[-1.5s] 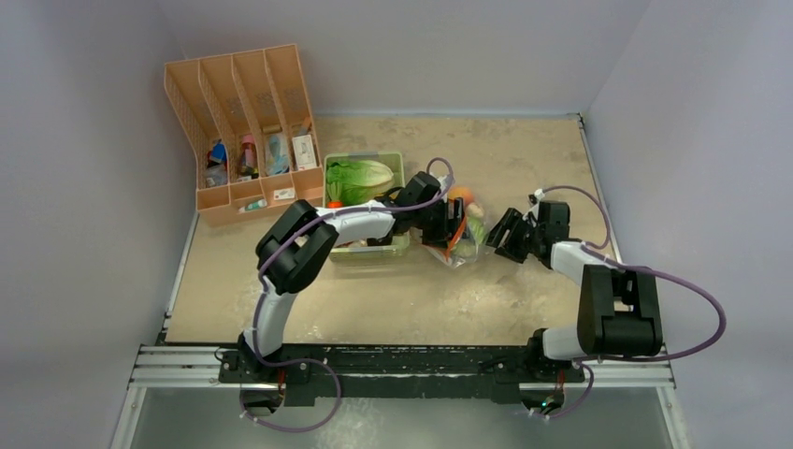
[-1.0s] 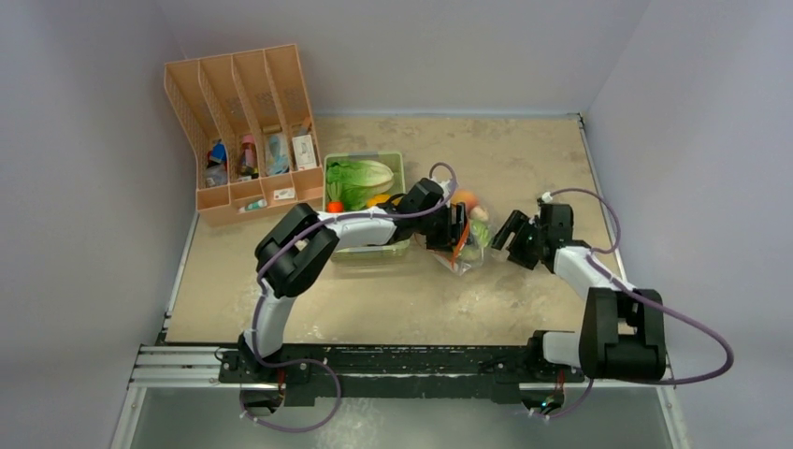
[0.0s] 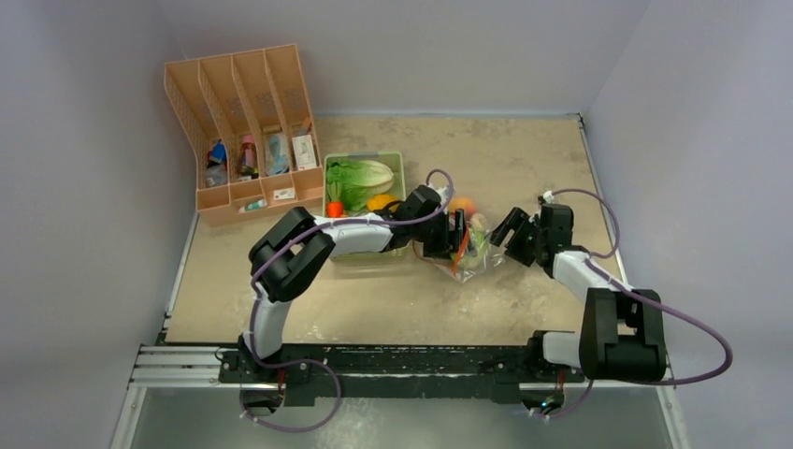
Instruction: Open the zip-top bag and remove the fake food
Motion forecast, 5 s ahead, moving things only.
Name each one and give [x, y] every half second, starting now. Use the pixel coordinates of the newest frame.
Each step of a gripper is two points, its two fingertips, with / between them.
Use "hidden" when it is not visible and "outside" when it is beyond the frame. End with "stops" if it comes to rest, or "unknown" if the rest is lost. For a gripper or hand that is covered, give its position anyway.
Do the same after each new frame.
round green cabbage: [473, 246] [470, 246] [467, 247] [464, 246] [464, 243] [462, 239] [447, 235] [437, 231] [437, 232] [454, 236] [452, 237]
white garlic bulb: [478, 222] [477, 221] [475, 220] [472, 221] [473, 222] [474, 221] [467, 228] [460, 232] [457, 239] hidden hidden
robot's left gripper: [455, 257]/[477, 254] [456, 258]/[476, 253] [452, 254]/[471, 248] [450, 255]/[470, 249] [456, 252]/[461, 251] [452, 245]/[460, 245] [432, 239]/[442, 239] [422, 233]/[434, 234] [423, 234]/[435, 235] [438, 237]/[458, 236] [436, 236]/[457, 235]
robot's right gripper: [484, 238]/[502, 251] [481, 235]/[498, 247] [480, 237]/[496, 249] [476, 236]/[491, 248] [480, 237]/[497, 251] [480, 251]/[481, 251] [490, 246]/[490, 246] [495, 243]/[495, 243] [492, 236]/[501, 241] [467, 229]/[476, 233] [467, 238]/[473, 241]

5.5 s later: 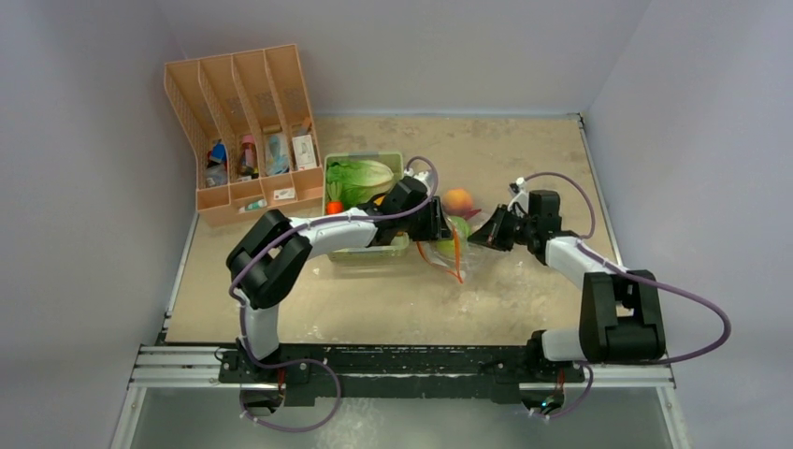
round green cabbage: [452, 236] [452, 242] [451, 249] [444, 249] [438, 248] [441, 250] [445, 253] [446, 250] [448, 238] [441, 233] [419, 222]
orange peach: [457, 202] [461, 210] [465, 218] [463, 217] [461, 218] [460, 216] [460, 215] [463, 213] [470, 209] stops
red chili pepper: [463, 217] hidden hidden hidden [458, 232] hidden [461, 229] [464, 227] [466, 225] [463, 227] [455, 235]
robot's left gripper: [442, 238]/[451, 237] [441, 238]/[448, 238] [442, 247]/[448, 248] [435, 246]/[441, 248] [426, 245]/[435, 247] [424, 243]/[442, 247] [428, 256]/[445, 260] [432, 255]/[452, 258] [438, 242]/[447, 243] [431, 241]/[439, 243] [410, 227]/[420, 230]
robot's right gripper: [469, 237]/[469, 237] [483, 218]/[483, 218] [458, 242]/[475, 245] [456, 242]/[456, 242] [473, 225]/[473, 225] [458, 234]/[468, 236] [464, 253]/[469, 254] [460, 254]/[465, 255] [455, 257]/[460, 258] [467, 239]/[467, 239] [476, 232]/[476, 232]

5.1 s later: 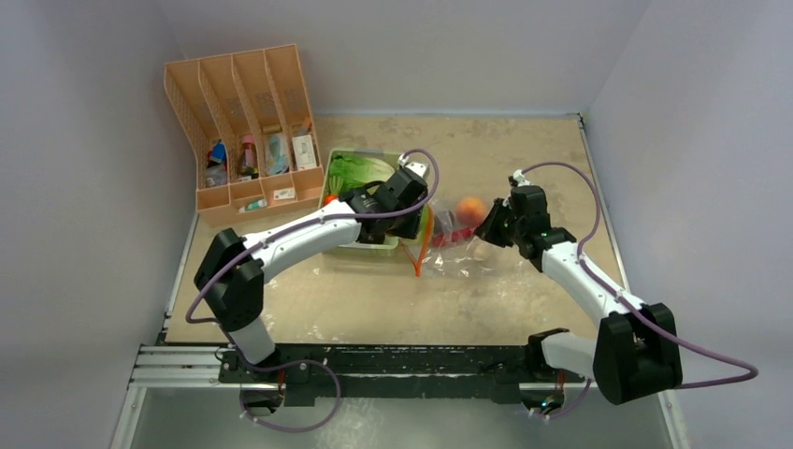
round green cabbage: [414, 220] [384, 194] [390, 212] [384, 212] [365, 212] [364, 212] [364, 211] [364, 211] hidden hidden hidden
red chili pepper: [454, 237] [452, 237] [452, 237] [453, 238] [455, 238] [455, 238] [455, 238] [455, 239] [461, 241] [466, 244] [468, 246]
robot's left gripper: [404, 226]/[415, 229] [373, 203]/[385, 204] [383, 217]/[394, 217] [368, 217]/[389, 215] [346, 213]/[373, 209] [341, 197]/[370, 192] [342, 196]/[372, 190] [353, 199]/[381, 194] [407, 209]/[428, 208] [427, 209]/[443, 207] [430, 208]/[441, 206]
robot's right gripper: [476, 231]/[476, 231] [473, 227]/[478, 229] [465, 223]/[480, 228] [462, 222]/[479, 227] [459, 220]/[475, 226] [448, 214]/[467, 217] [415, 211]/[433, 210] [429, 222]/[433, 221] [442, 205]/[442, 205] stops

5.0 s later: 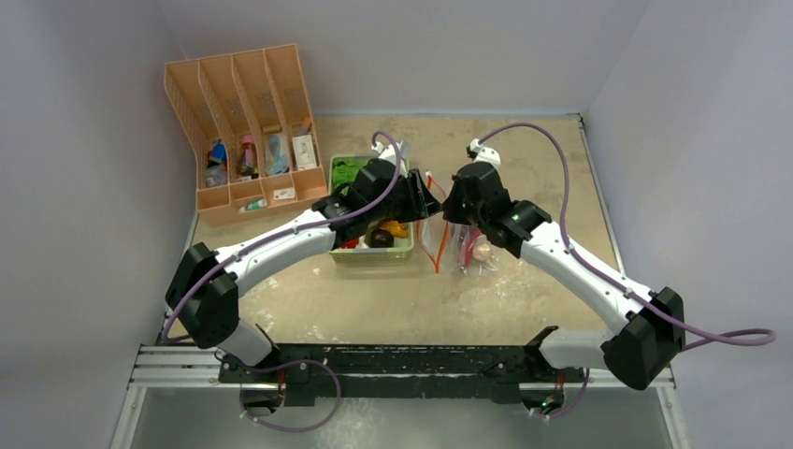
dark purple plum: hidden hidden [451, 232] [449, 231] [450, 227] [457, 224] [462, 221] stops
orange peach: hidden hidden hidden hidden [473, 217] [478, 215] [484, 213] [487, 212] [489, 211] [489, 209] [482, 203]
robot's left gripper: [430, 209]/[441, 207] [431, 216]/[437, 215] [439, 231]/[449, 229] [438, 236]/[452, 233] [444, 236]/[458, 234] [447, 237]/[464, 236] [454, 235]/[470, 234] [455, 229]/[476, 227] [455, 223]/[476, 221] [455, 223]/[476, 221] [455, 229]/[476, 227]
robot's right gripper: [445, 204]/[445, 204] [443, 204]/[443, 204] [445, 199]/[445, 199] [442, 201]/[448, 202] [487, 190]/[507, 199] [483, 239]/[495, 246] [483, 234]/[493, 239] [478, 238]/[488, 243] [493, 207]/[505, 212] [490, 207]/[501, 211] [480, 217]/[489, 221]

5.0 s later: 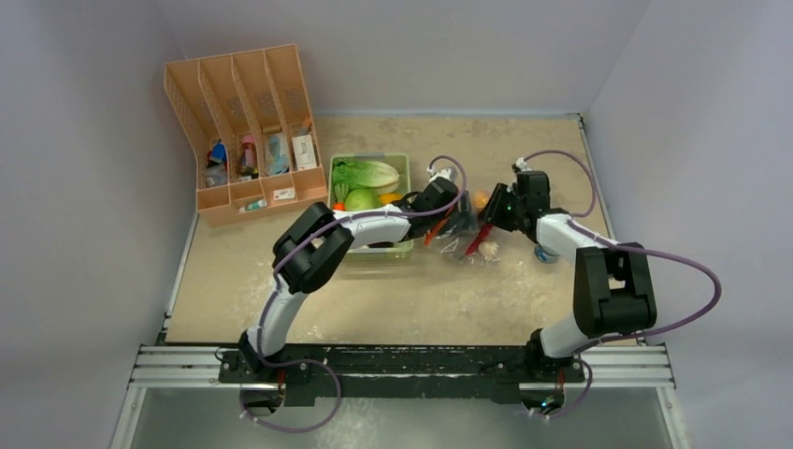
dark purple plum: [463, 220] [460, 219] [455, 218] [450, 217] [434, 207] [418, 198] [404, 194] [400, 208] [396, 222] stops
robot's left gripper: [455, 229]/[476, 227] [453, 229]/[472, 227] [449, 224]/[468, 222] [444, 225]/[462, 222] [441, 220]/[460, 217] [408, 197]/[428, 195] [385, 202]/[406, 201] [384, 224]/[404, 223] [378, 225]/[402, 225] [379, 213]/[406, 213] [407, 217]/[416, 215]
robot's right gripper: [480, 217]/[489, 220] [479, 225]/[488, 228] [483, 221]/[493, 225] [492, 219]/[508, 225] [490, 237]/[506, 243] [489, 235]/[505, 241] [489, 228]/[504, 234] [489, 223]/[505, 229] [488, 223]/[504, 230] [489, 220]/[505, 227] [492, 215]/[509, 221]

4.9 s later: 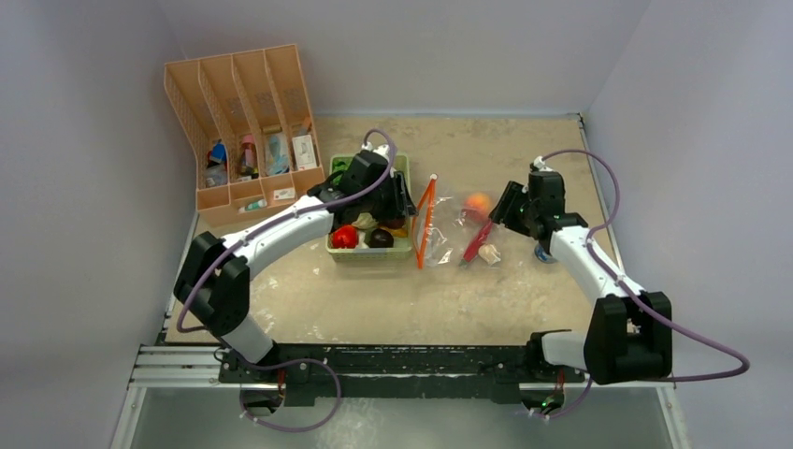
clear zip-top bag with orange zipper: [458, 228] [458, 228] [473, 233] [473, 239] [473, 245] stops
orange peach: [478, 206] [478, 206] [481, 206] [479, 212] [478, 218] stops
white garlic bulb: [489, 254] [489, 254] [500, 251] [500, 258] [499, 265] [495, 269] [490, 270] stops
robot's left gripper: [405, 214]/[417, 212] [419, 224]/[427, 223] [444, 233]/[455, 231] [463, 253]/[477, 251] [454, 271]/[467, 271] [454, 269]/[467, 270] [455, 264]/[470, 265] [467, 269]/[480, 269] [462, 270]/[474, 270] stops
robot's right gripper: [492, 215]/[508, 221] [491, 215]/[508, 222] [496, 219]/[514, 225] [482, 246]/[498, 252] [495, 231]/[507, 239] [503, 252]/[514, 262] [492, 252]/[503, 259] [483, 256]/[494, 263] [485, 248]/[497, 256] [487, 260]/[499, 268] [489, 259]/[499, 267]

